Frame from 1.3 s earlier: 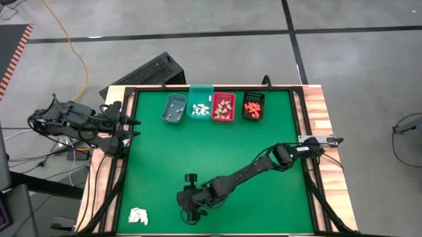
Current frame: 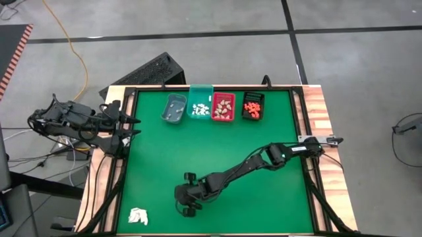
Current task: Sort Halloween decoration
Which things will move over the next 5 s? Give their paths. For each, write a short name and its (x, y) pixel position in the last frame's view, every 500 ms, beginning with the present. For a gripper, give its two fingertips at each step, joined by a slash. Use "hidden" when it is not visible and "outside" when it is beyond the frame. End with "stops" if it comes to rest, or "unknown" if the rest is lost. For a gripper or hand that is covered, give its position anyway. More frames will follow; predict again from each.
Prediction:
robot's left gripper: (142, 123)/(142, 131) (142, 123)/(142, 131) (141, 121)/(142, 130) (141, 118)/(142, 127) (140, 114)/(142, 122) (141, 114)/(143, 122) (141, 110)/(143, 117) (127, 105)/(125, 113) (143, 119)/(140, 127) (152, 126)/(150, 133) (156, 135)/(152, 143)
robot's right gripper: (181, 197)/(181, 191) (178, 187)/(179, 186) (171, 139)/(172, 138) (173, 103)/(174, 101) (170, 105)/(174, 98) (192, 99)/(193, 89) (242, 95)/(244, 86) (271, 103)/(274, 93) (272, 118)/(275, 110) (274, 129)/(277, 121) (289, 153)/(284, 141)

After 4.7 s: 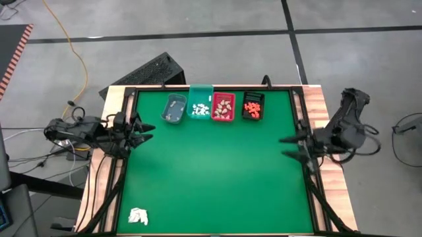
robot's left gripper: (155, 128)/(153, 135) (153, 137)/(149, 144) (160, 142)/(157, 149) (164, 146)/(162, 154) (165, 141)/(164, 149) stops
robot's right gripper: (275, 151)/(274, 140) (289, 141)/(285, 131) (276, 139)/(275, 131) (268, 141)/(269, 133) (265, 142)/(266, 134) stops

